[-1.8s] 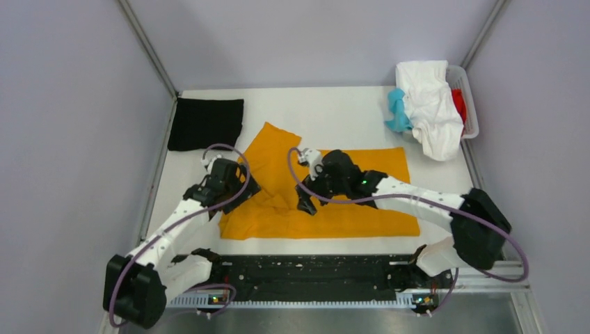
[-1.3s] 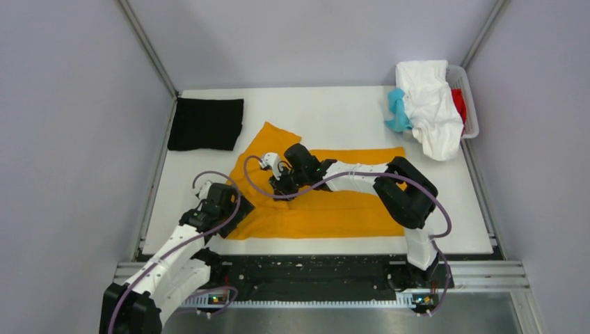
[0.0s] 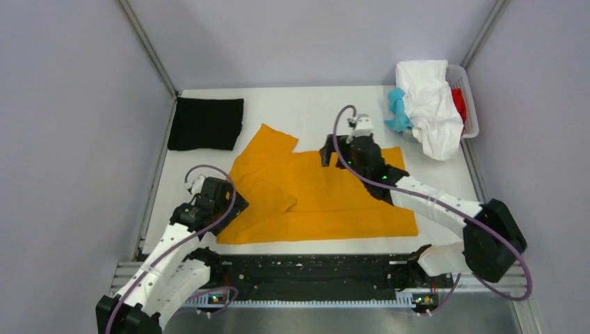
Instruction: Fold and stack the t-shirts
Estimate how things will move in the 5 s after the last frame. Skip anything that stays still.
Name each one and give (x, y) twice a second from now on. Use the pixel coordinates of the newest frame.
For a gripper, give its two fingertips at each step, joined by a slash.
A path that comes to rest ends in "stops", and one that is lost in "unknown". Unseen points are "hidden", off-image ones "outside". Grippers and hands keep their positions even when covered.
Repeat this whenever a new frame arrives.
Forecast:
robot's left gripper: (227, 224)/(246, 205) (247, 134)/(269, 123) (254, 121)/(272, 115) (260, 127)/(268, 125) (267, 132)/(267, 132) (271, 134)/(271, 134) (267, 143)/(267, 143) stops
robot's right gripper: (320, 151)/(346, 149) (354, 154)/(381, 157) (365, 158)/(392, 161) (366, 160)/(393, 164) (379, 156)/(404, 163) (381, 142)/(401, 148) (384, 146)/(401, 150) (390, 153)/(395, 155) (390, 155)/(394, 157) (389, 160)/(395, 164) (391, 162)/(391, 162)

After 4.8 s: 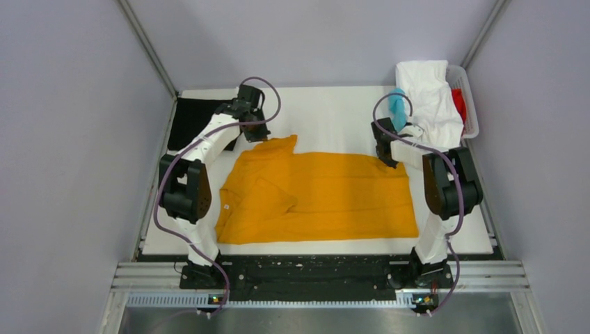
orange t-shirt: (315, 195) (315, 197) (316, 202) (316, 208) (315, 209) (316, 210) (317, 209) (329, 194) (327, 172) stops
robot's left gripper: (266, 139)/(266, 139) (264, 147)/(264, 147) (258, 167)/(258, 167) (250, 185)/(250, 185) (244, 201)/(244, 201) (230, 230)/(251, 216) (252, 212)/(271, 197) (284, 164)/(301, 150) (322, 112)/(331, 98) (319, 124)/(331, 110) (298, 219)/(319, 217)
robot's right gripper: (391, 161)/(391, 162) (391, 165)/(391, 165) (390, 170)/(391, 170) (392, 174)/(392, 174) (395, 181)/(396, 181) (396, 197)/(419, 206) (362, 186)/(387, 191) (353, 201)/(377, 203) (316, 225)/(335, 219) (340, 220)/(364, 219) (352, 234)/(369, 236)

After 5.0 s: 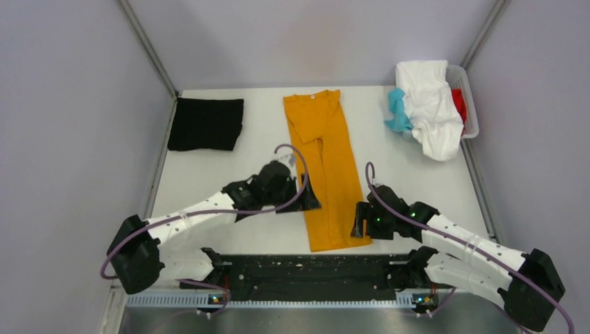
orange t-shirt: (327, 172) (327, 172) (327, 172) (327, 172) (325, 170) (321, 150) (320, 145) stops
robot's left gripper: (300, 209)/(320, 206) (307, 251)/(317, 250) (315, 250)/(315, 250) (313, 250)/(313, 250) (309, 244)/(309, 244) (304, 181)/(304, 181) (300, 158)/(300, 158) (287, 157)/(309, 151) (278, 195)/(301, 188) (292, 197)/(300, 193) (299, 196)/(299, 196)
robot's right gripper: (352, 234)/(370, 235) (357, 239)/(368, 241) (361, 240)/(373, 242) (365, 243)/(366, 243) (360, 237)/(360, 237) (348, 174)/(348, 174) (342, 148)/(342, 148) (333, 141)/(353, 146) (347, 171)/(371, 176) (349, 185)/(370, 192) (352, 186)/(368, 191)

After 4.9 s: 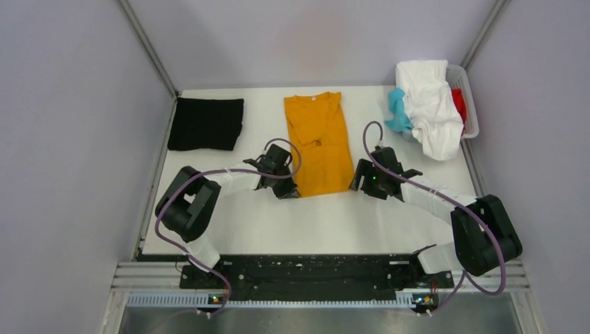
orange t-shirt: (320, 144) (320, 145) (316, 161) (313, 172) (312, 175) (311, 176) (311, 169) (312, 159) (309, 152) stops
robot's left gripper: (299, 196)/(299, 196) (300, 196)/(300, 196) (298, 206)/(298, 206) (292, 224)/(292, 224) (289, 230)/(289, 230) (286, 233)/(286, 233) (279, 183)/(279, 183) (278, 139)/(278, 139) (274, 128)/(274, 128) (265, 140)/(285, 130) (281, 152)/(290, 147)
robot's right gripper: (351, 187)/(368, 193) (356, 189)/(361, 191) (360, 202)/(360, 203) (357, 218)/(359, 218) (347, 223)/(353, 224) (350, 228)/(350, 228) (347, 176)/(347, 176) (344, 137)/(344, 137) (335, 126)/(335, 126) (328, 119)/(348, 123) (343, 126)/(366, 129)

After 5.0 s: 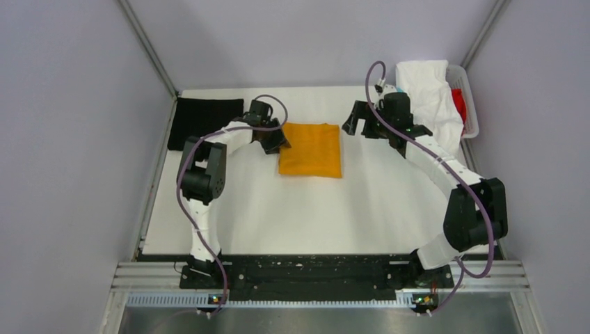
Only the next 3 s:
orange t-shirt: (310, 150) (298, 144) (244, 125) (232, 116) (217, 116) (209, 120) (208, 120)
robot's left gripper: (282, 152)/(290, 147) (274, 136)/(274, 136) (229, 99)/(229, 99) (213, 86)/(213, 86) (187, 107)/(187, 107) (176, 123)/(197, 112) (198, 159)/(219, 145)
robot's right gripper: (343, 127)/(366, 129) (356, 128)/(381, 129) (363, 133)/(390, 134) (365, 131)/(391, 133) (366, 133)/(393, 134) (374, 144)/(401, 150) (392, 168)/(418, 178)

